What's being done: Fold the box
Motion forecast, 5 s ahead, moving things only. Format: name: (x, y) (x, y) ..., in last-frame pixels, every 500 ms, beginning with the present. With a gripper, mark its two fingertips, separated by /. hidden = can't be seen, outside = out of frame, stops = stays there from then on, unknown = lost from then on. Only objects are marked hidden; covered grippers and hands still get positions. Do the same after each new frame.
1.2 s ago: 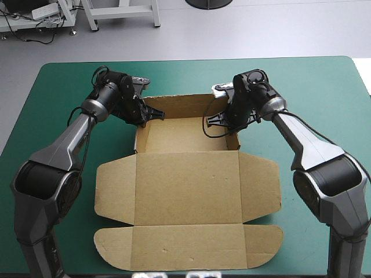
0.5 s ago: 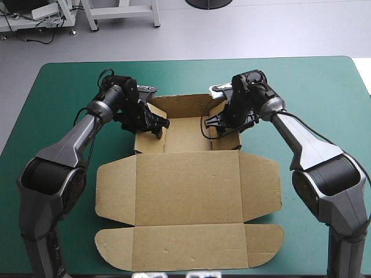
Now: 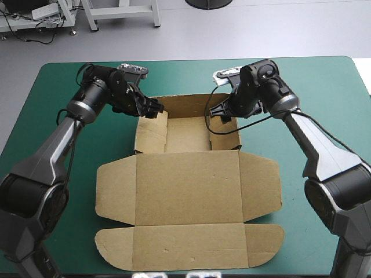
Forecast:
brown cardboard box: (188, 177) (188, 177) (188, 177) (189, 176) (190, 176) (200, 172) (243, 158) (286, 144) (311, 138) (312, 143) (313, 147)
left gripper: (131, 111)/(154, 118) (122, 103)/(134, 113) (107, 148)/(108, 151) (106, 152)/(108, 155) (105, 155)/(108, 158) (105, 158)/(108, 161) (105, 159)/(108, 161) (106, 160)/(109, 162) (106, 161)/(109, 163) stops
right gripper: (224, 123)/(247, 116) (234, 111)/(251, 105) (234, 123)/(243, 107) (233, 125)/(242, 114) (233, 127)/(241, 122) (232, 129)/(239, 127) outside outside outside outside outside

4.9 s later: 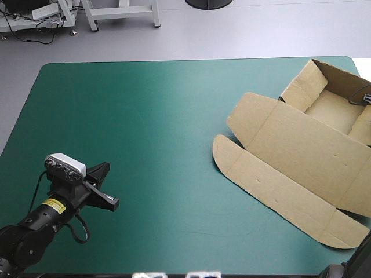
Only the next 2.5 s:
left gripper: (107, 163)/(110, 165) (106, 163)/(109, 165) (105, 160)/(108, 163) (103, 165)/(106, 168) (99, 178)/(102, 180) (100, 181)/(103, 183)
right gripper: outside outside (307, 68)/(318, 51) (263, 121)/(289, 100) (267, 181)/(309, 164) (267, 188)/(305, 176)

